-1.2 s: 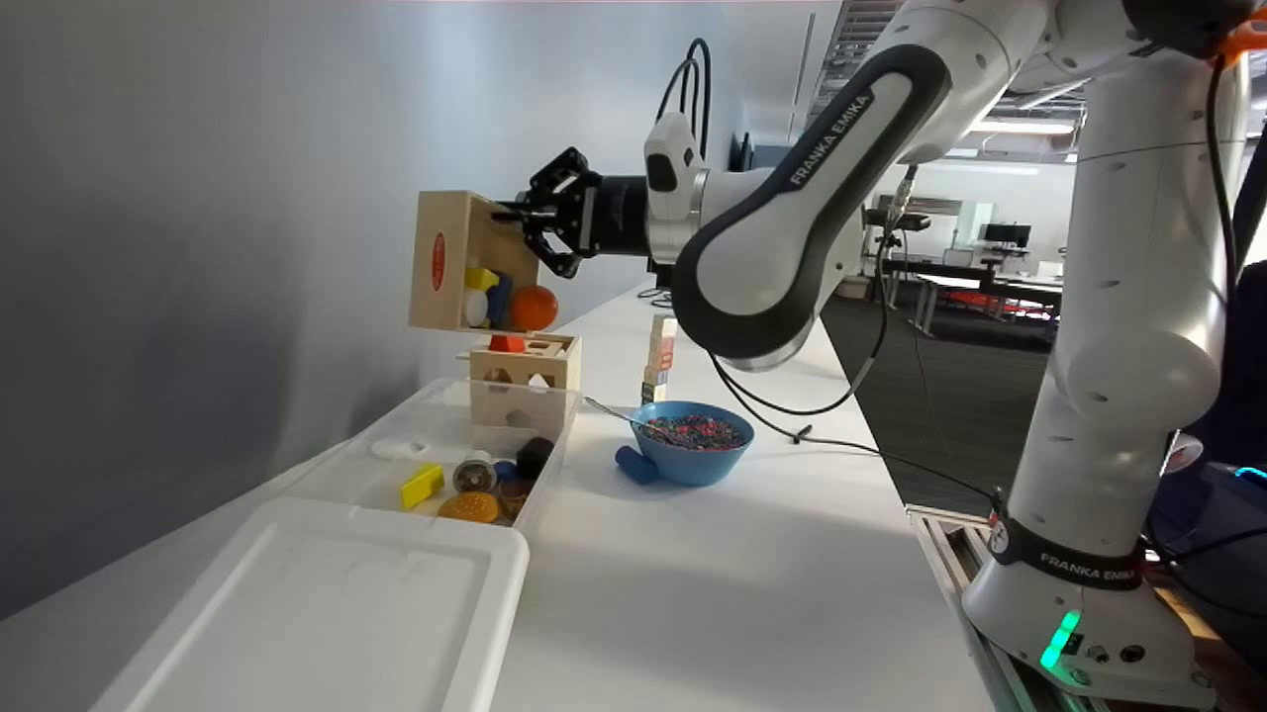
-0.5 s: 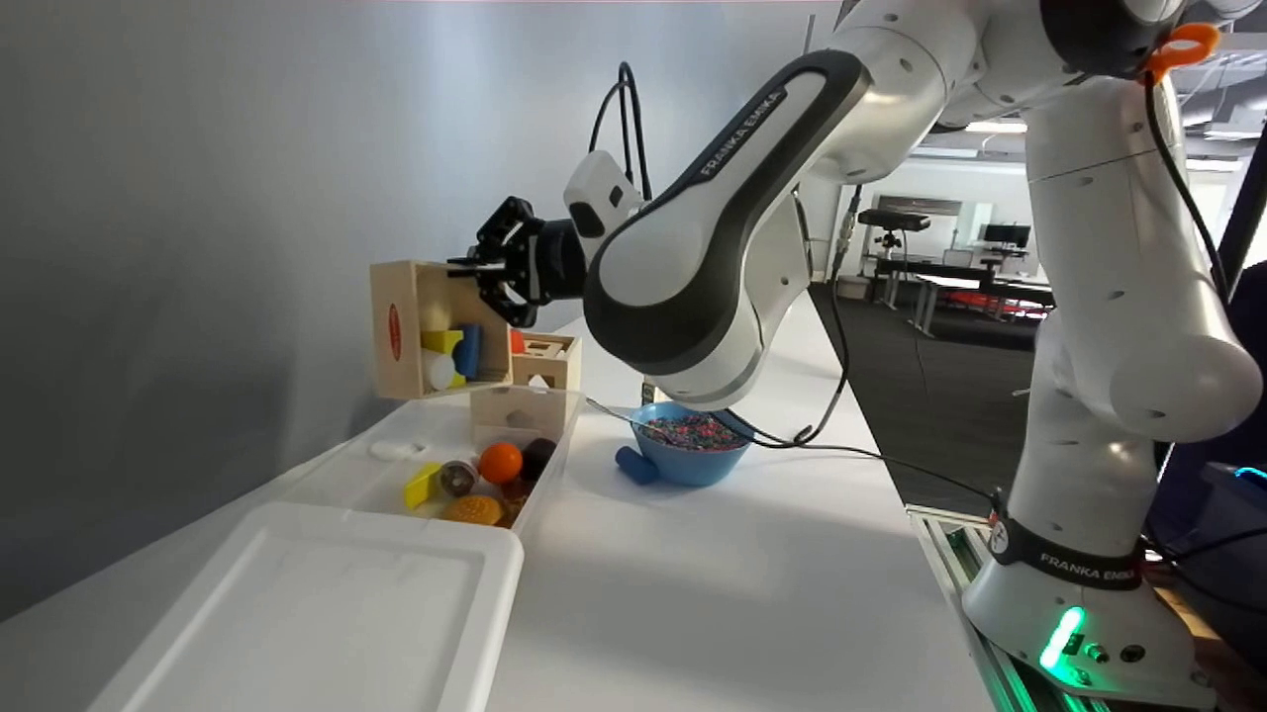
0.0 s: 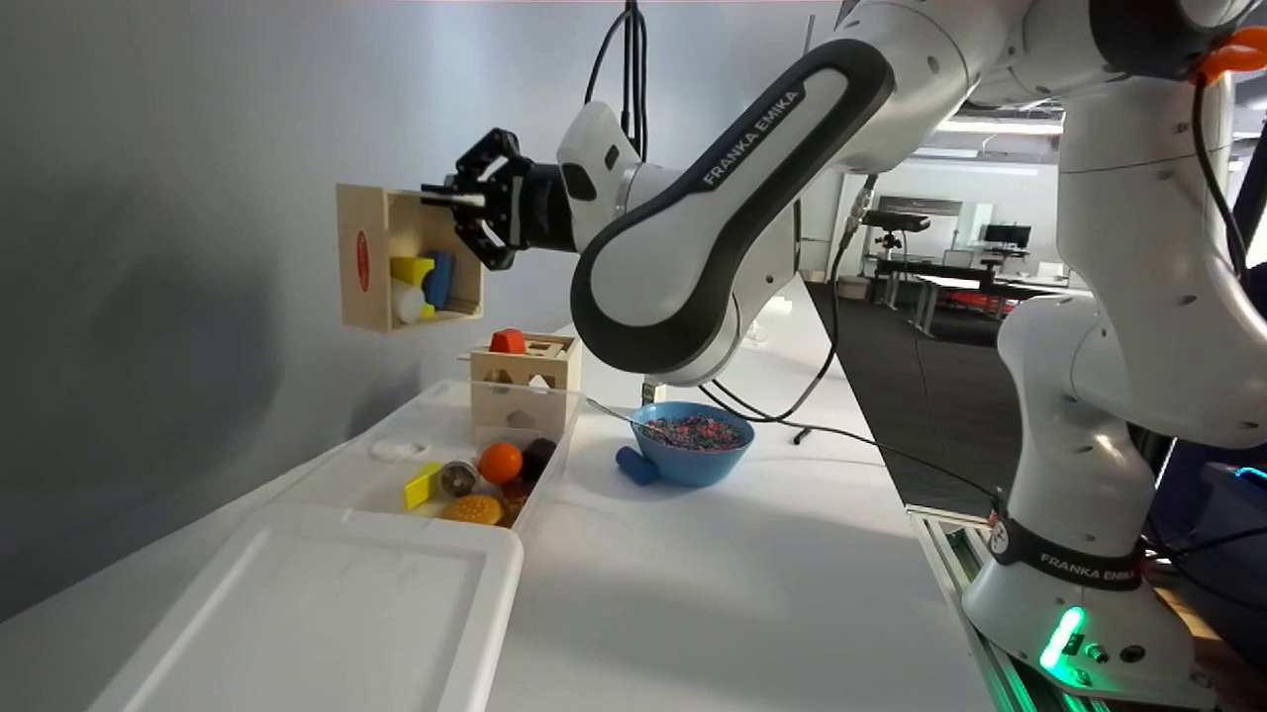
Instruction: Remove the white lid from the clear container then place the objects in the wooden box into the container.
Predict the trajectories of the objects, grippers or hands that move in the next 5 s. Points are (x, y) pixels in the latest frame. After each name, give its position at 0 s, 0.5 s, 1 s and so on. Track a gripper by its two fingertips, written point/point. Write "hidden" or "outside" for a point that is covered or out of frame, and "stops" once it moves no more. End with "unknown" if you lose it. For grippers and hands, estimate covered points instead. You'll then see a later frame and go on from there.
wooden box with red logo: (408, 257) (390, 190) (372, 122) (405, 160) (472, 267) (489, 272) (500, 268) (538, 298) (642, 316) (690, 378) (682, 494)
blue block: (437, 279) (465, 372) (492, 465) (490, 512) (477, 522) stops
yellow block: (412, 279) (419, 266) (427, 252) hidden hidden hidden hidden hidden hidden hidden hidden
white coffee pod: (404, 303) (384, 238) (364, 174) (417, 313) (477, 479) stops
gripper: (425, 188)/(425, 194) (368, 78)/(368, 86) (377, 18)/(376, 26) (458, 62)/(456, 69) (513, 223)/(512, 228) (532, 209)/(531, 213) (510, 217)/(509, 222) (525, 246)/(527, 251) (615, 263)/(619, 265) (641, 312)/(646, 315) (642, 456)/(646, 458)

